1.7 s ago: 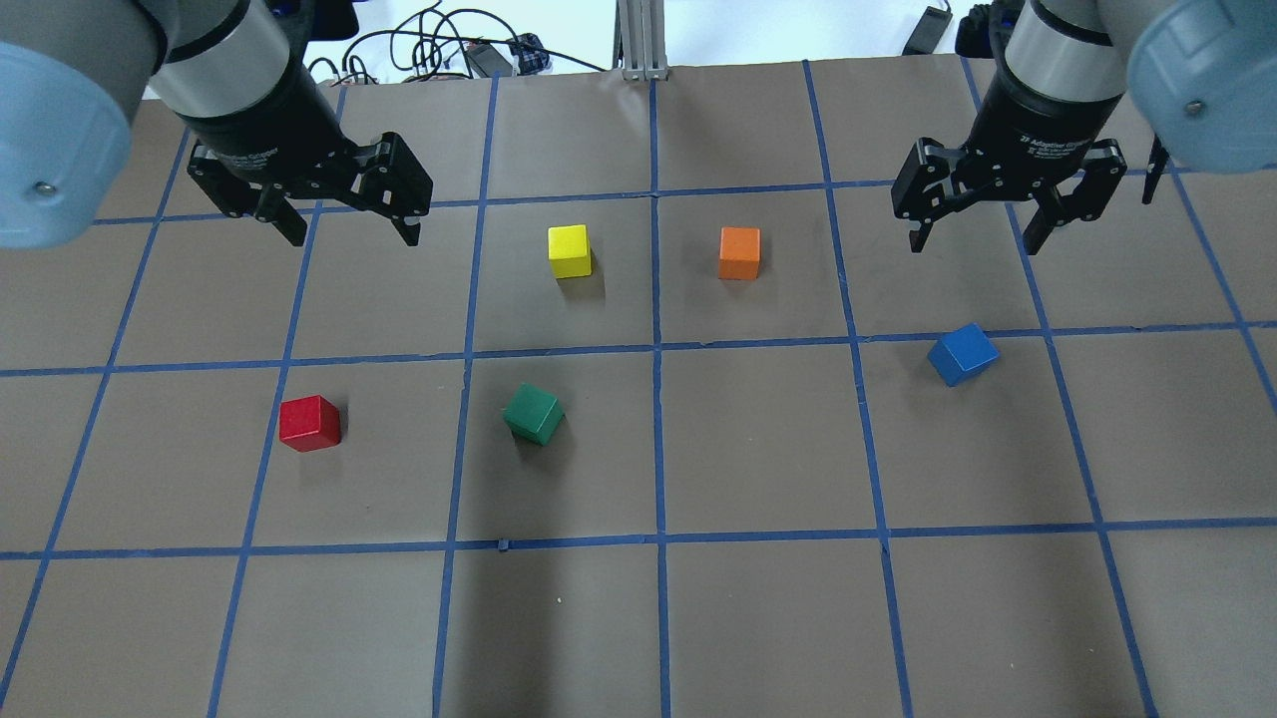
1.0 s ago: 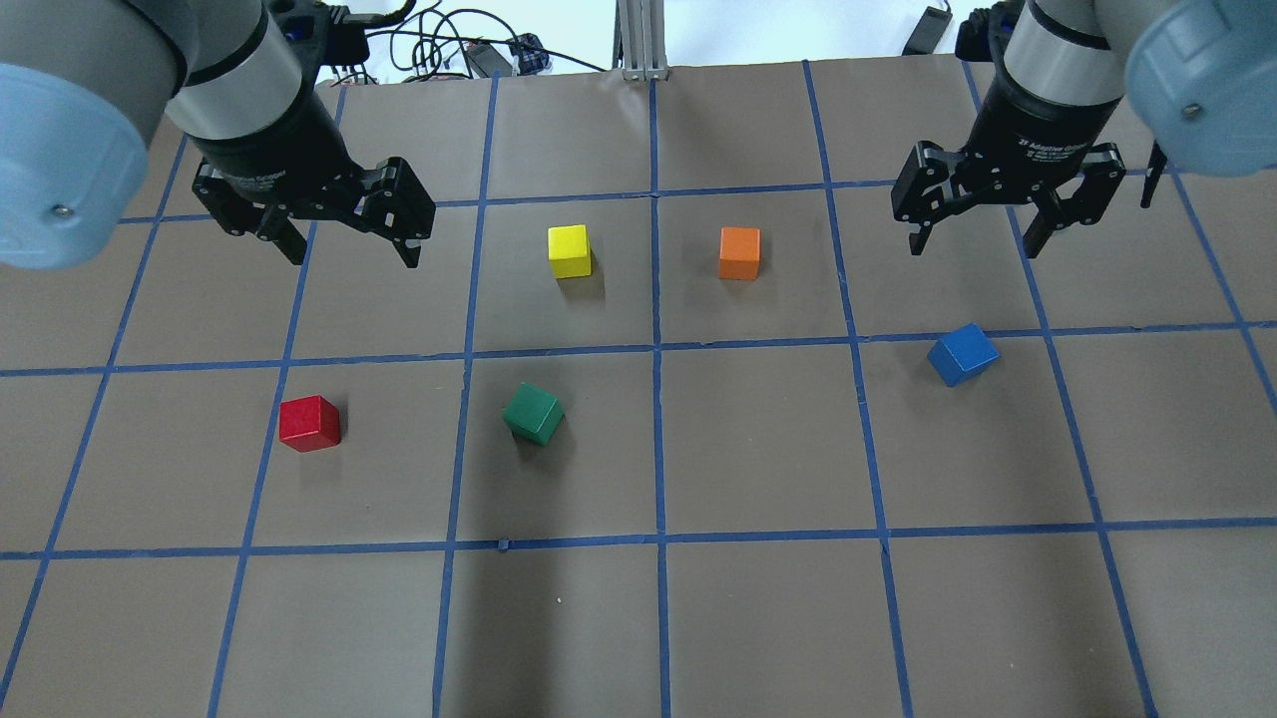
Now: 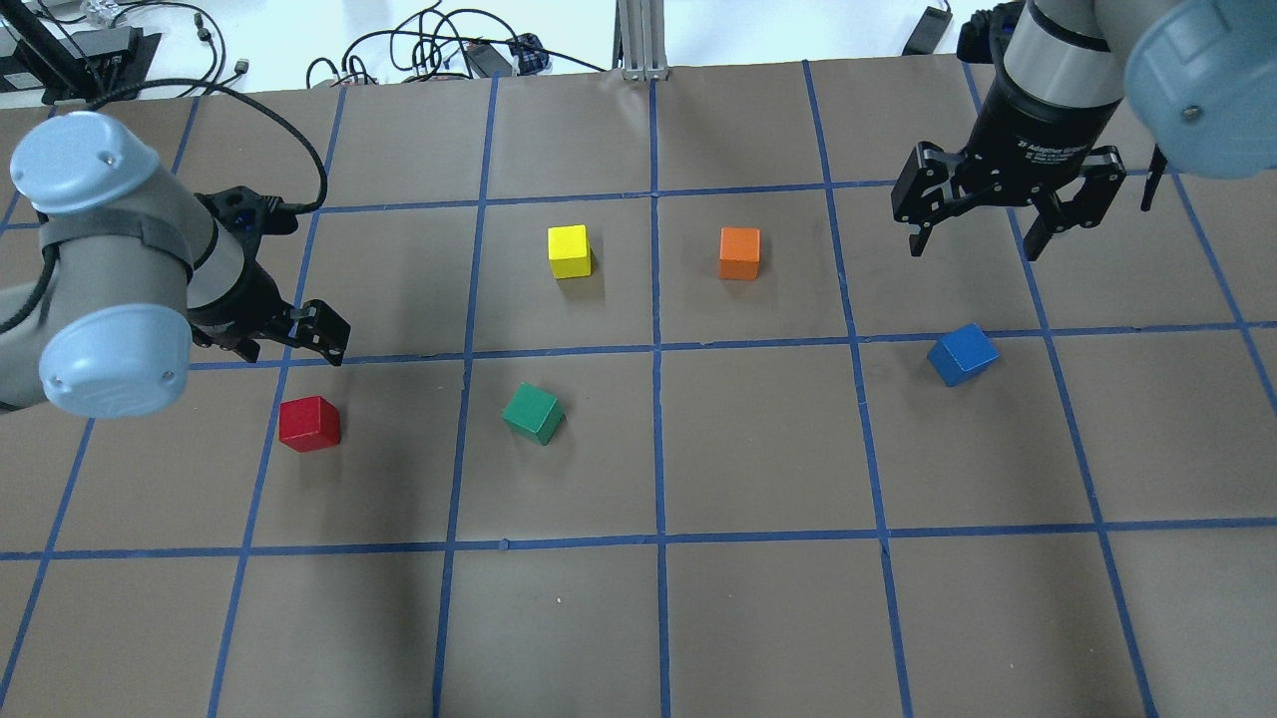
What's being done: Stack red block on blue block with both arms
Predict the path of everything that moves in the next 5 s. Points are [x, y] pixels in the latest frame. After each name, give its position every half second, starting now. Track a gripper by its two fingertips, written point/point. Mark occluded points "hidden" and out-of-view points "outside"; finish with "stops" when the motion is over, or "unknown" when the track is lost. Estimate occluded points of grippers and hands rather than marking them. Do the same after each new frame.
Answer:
red block: [309, 423] [309, 423] [309, 423] [332, 398] [382, 344] [451, 292] [578, 281] [645, 317] [647, 335] stops
robot's left gripper: [259, 356]/[337, 357] [273, 406]/[345, 404] [266, 422]/[334, 418] [292, 420]/[341, 415] [320, 378]/[359, 378] [432, 284]/[473, 282] [567, 277]/[610, 274] [626, 313]/[668, 310] [626, 328]/[667, 327] [594, 282]/[666, 278] [443, 227]/[529, 227]
robot's right gripper: [918, 249]/[1023, 253] [919, 249]/[1024, 253] [918, 249]/[1023, 253] [918, 248]/[1023, 252] [918, 248]/[1023, 252] [918, 250]/[1023, 254] [918, 250]/[1023, 254] [918, 250]/[1023, 254] [918, 249]/[1024, 253] [918, 252]/[1023, 256] [891, 226]/[989, 229]

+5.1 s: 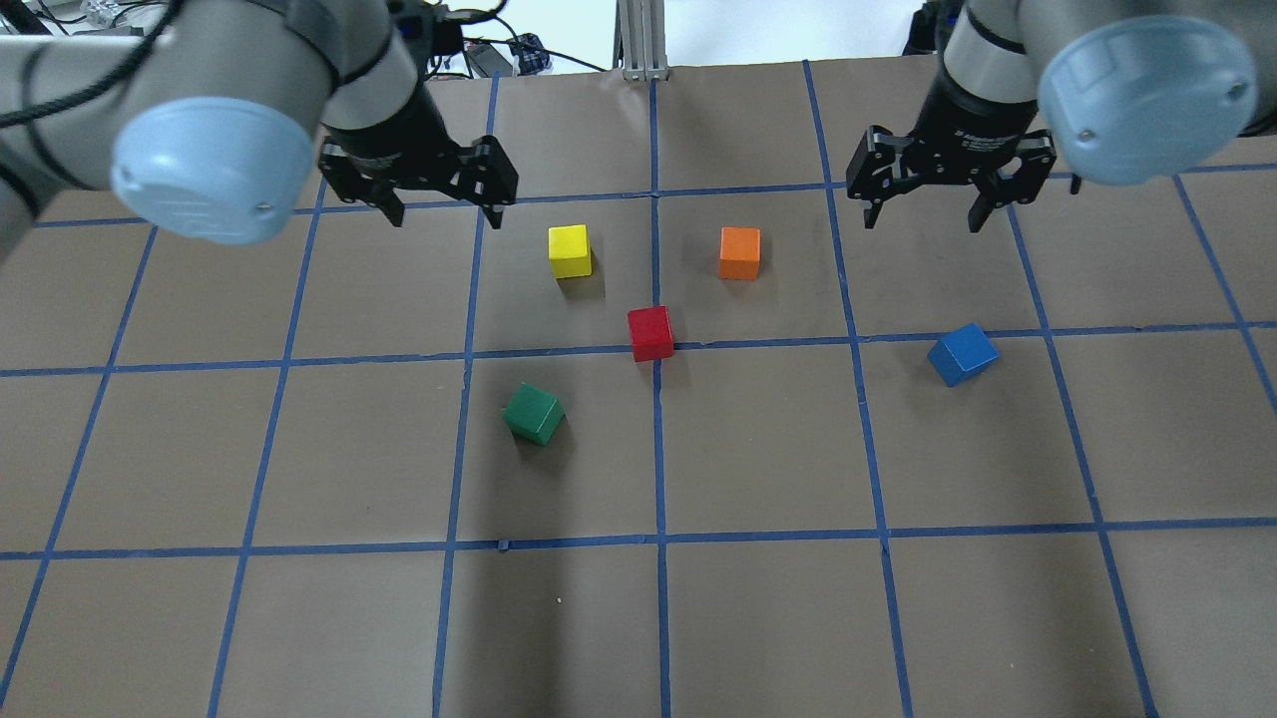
red block: [651, 333] [651, 333] [651, 333] [651, 333] [651, 333] [654, 333] [689, 300] [788, 278] [903, 263] [954, 290] [972, 310]
robot's left gripper: [403, 218]/[493, 218] [278, 170]/[381, 166] [270, 188]/[374, 184] [281, 209]/[383, 202] [283, 218]/[386, 212] stops
robot's right gripper: [871, 222]/[967, 226] [740, 232]/[822, 235] [672, 272]/[748, 275] [631, 307]/[703, 306] [618, 328]/[687, 325] [629, 333]/[681, 330] [658, 307]/[700, 306] [785, 260]/[833, 261] [877, 265]/[925, 257] [947, 298]/[991, 287] [948, 312]/[991, 301]

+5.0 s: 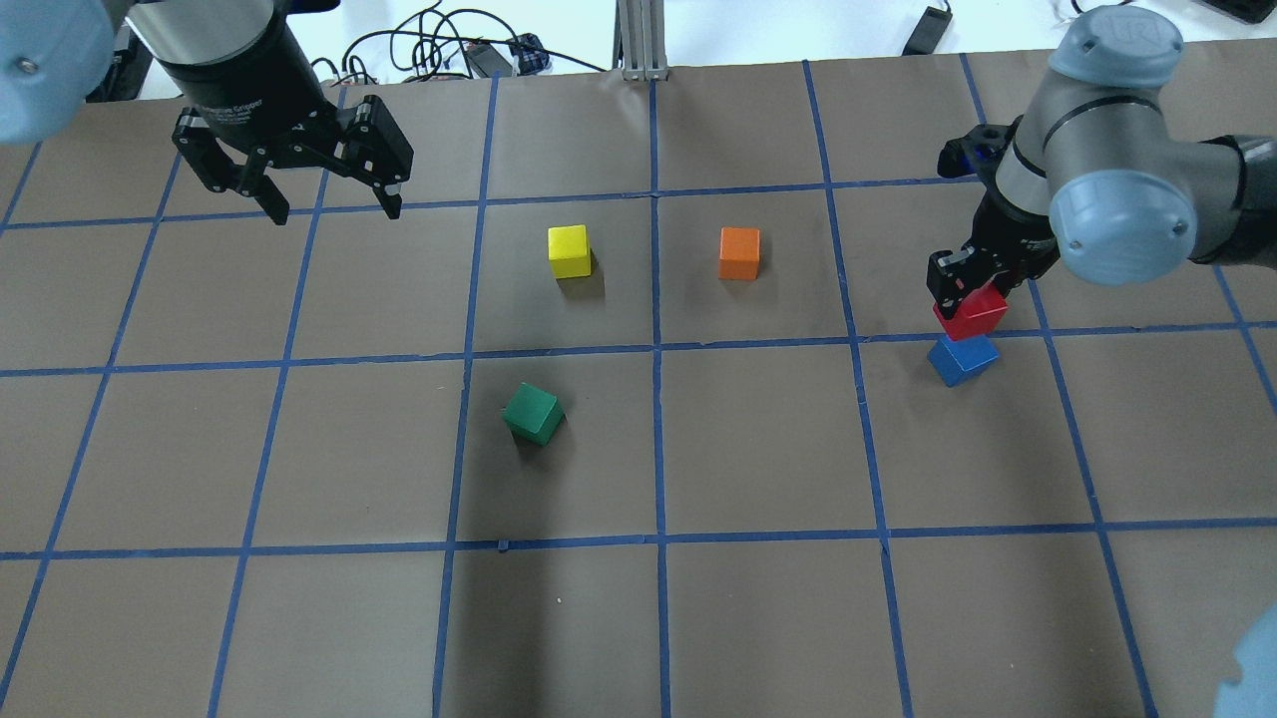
robot's right gripper: [948, 311]/[991, 300] [947, 318]/[989, 307] [948, 319]/[990, 307] [949, 321]/[992, 310] [966, 332]/[1009, 323] [965, 328]/[1008, 319] [963, 330]/[1005, 321] [959, 332]/[1007, 322] [956, 323]/[1029, 308] [994, 274]/[1086, 267] [969, 232]/[1081, 236]

